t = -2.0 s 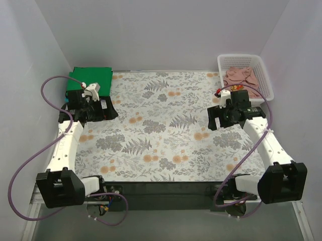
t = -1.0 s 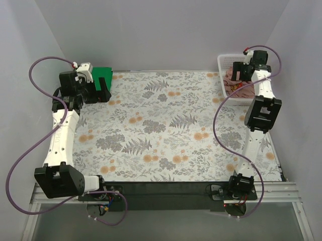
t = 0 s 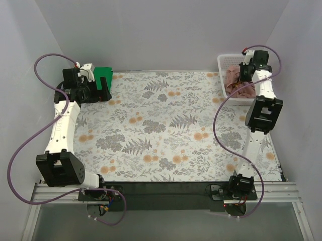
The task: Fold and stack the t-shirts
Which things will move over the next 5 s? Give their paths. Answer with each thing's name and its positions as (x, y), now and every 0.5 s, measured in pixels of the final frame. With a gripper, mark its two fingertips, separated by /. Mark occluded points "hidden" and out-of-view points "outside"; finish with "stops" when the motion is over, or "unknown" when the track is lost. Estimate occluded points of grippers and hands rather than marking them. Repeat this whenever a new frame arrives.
pink t-shirt: (241, 83) (248, 57) (210, 76) (180, 121) (169, 148) (169, 148) (164, 145) (163, 143) (163, 142) (162, 137) (157, 131)
robot's left gripper: (94, 98)/(112, 96) (94, 97)/(112, 95) (93, 97)/(111, 94) (99, 100)/(116, 99) (129, 128)/(139, 134) (141, 148)/(144, 151) (135, 139)/(137, 140) (133, 135)/(135, 135) (133, 135)/(135, 135) (128, 131)/(129, 131) (121, 123)/(122, 123)
robot's right gripper: (240, 79)/(240, 79) (262, 33)/(262, 33) (229, 33)/(229, 33) (186, 104)/(197, 91) (197, 133)/(207, 125) (194, 150)/(197, 145) (184, 166)/(186, 156) (158, 175)/(157, 162) (157, 174)/(157, 167) (166, 144)/(166, 144) (176, 142)/(176, 142)

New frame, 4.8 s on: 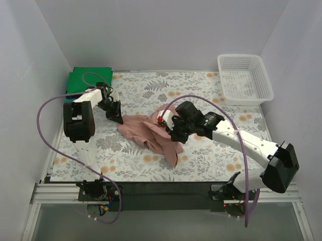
pink t-shirt: (157, 132) (158, 129) (162, 129) (163, 130) (165, 130) (168, 130) (168, 129) (167, 123) (167, 118) (167, 123) (168, 124)
robot's left gripper: (122, 124)/(123, 124) (111, 122)/(112, 121) (106, 125)/(113, 127) (119, 155)/(124, 158) (116, 115)/(117, 115) (115, 134)/(127, 140) (121, 132)/(125, 133) (109, 70)/(110, 70) (117, 101)/(118, 102) (116, 118)/(123, 119) (116, 141)/(122, 141)
robot's right gripper: (172, 139)/(172, 139) (209, 120)/(209, 120) (217, 135)/(217, 135) (215, 128)/(215, 128) (222, 121)/(222, 121) (225, 117)/(225, 117) (223, 113)/(223, 113) (238, 73)/(238, 73) (233, 98)/(233, 98) (223, 124)/(223, 124) (223, 126)/(223, 126)

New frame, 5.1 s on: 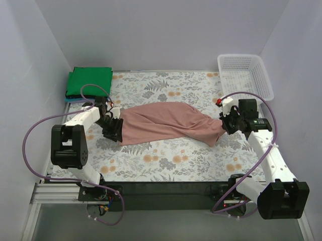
pink t-shirt: (168, 124) (168, 124) (168, 124) (168, 124) (168, 124) (168, 122) (173, 114) (171, 105) (169, 98) (172, 44) (167, 54)
robot's left gripper: (117, 141)/(122, 141) (119, 141)/(122, 141) (118, 142)/(121, 143) (120, 142)/(121, 142) (120, 140)/(122, 140) (117, 133)/(118, 133) (105, 103)/(106, 104) (84, 83)/(85, 83) (95, 66)/(96, 66) (79, 3)/(81, 3) (102, 67)/(103, 67)
robot's right gripper: (223, 126)/(223, 126) (223, 127)/(223, 127) (223, 127)/(223, 127) (223, 127)/(223, 127) (223, 127)/(223, 127) (225, 126)/(225, 126) (240, 94)/(240, 94) (262, 75)/(262, 75) (246, 51)/(246, 51) outside (225, 49)/(225, 49)

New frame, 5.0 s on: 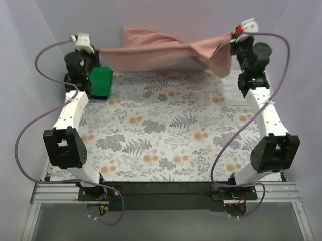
pink t-shirt: (168, 52) (167, 92) (167, 113) (169, 128) (169, 129) (169, 134) stops
robot's left gripper: (97, 50)/(98, 50) (109, 103)/(110, 104) (107, 135)/(108, 135) (103, 146)/(108, 155) (110, 131)/(114, 133) (109, 137)/(112, 138) (108, 119)/(114, 122) (110, 118)/(117, 119) (111, 120)/(115, 120) (111, 119)/(115, 119) (110, 115)/(115, 115)
robot's right gripper: (234, 32)/(234, 32) (213, 93)/(213, 93) (217, 128)/(217, 128) (218, 144)/(220, 133) (211, 133)/(212, 131) (217, 147)/(217, 145) (210, 132)/(211, 130) (204, 131)/(205, 130) (204, 133)/(204, 132) (205, 137)/(206, 136) (205, 137)/(206, 136)

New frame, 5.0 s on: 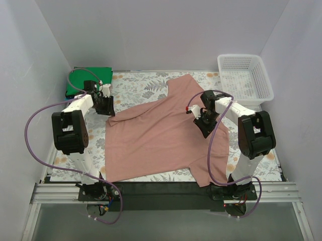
robot's left gripper: (110, 115)/(115, 115) (113, 116)/(114, 116) (106, 103)/(107, 103) (100, 101)/(107, 102) (106, 111)/(113, 111) (109, 120)/(116, 120) (110, 113)/(117, 112) (108, 91)/(116, 91) (108, 96)/(117, 95) (109, 101)/(117, 100) (108, 104)/(117, 103)
robot's right gripper: (205, 137)/(206, 136) (205, 138)/(206, 138) (208, 142)/(208, 141) (206, 141)/(207, 140) (201, 120)/(202, 120) (203, 126)/(204, 126) (204, 122)/(205, 122) (202, 79)/(206, 78) (196, 81)/(204, 78) (195, 86)/(202, 84) (195, 87)/(202, 85)

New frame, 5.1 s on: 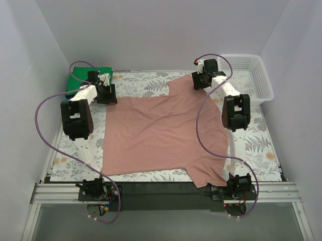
robot's left gripper: (108, 103)/(117, 102) (108, 103)/(117, 102) (107, 99)/(116, 98) (109, 100)/(115, 99) (111, 100)/(115, 99) (113, 100)/(114, 100) (110, 94)/(111, 94) (110, 101)/(114, 101) (109, 93)/(114, 93) (111, 98)/(116, 98) (113, 98)/(114, 98)
robot's right gripper: (195, 88)/(202, 86) (197, 89)/(202, 89) (199, 90)/(199, 90) (201, 89)/(201, 89) (202, 90)/(202, 90) (203, 85)/(203, 85) stops

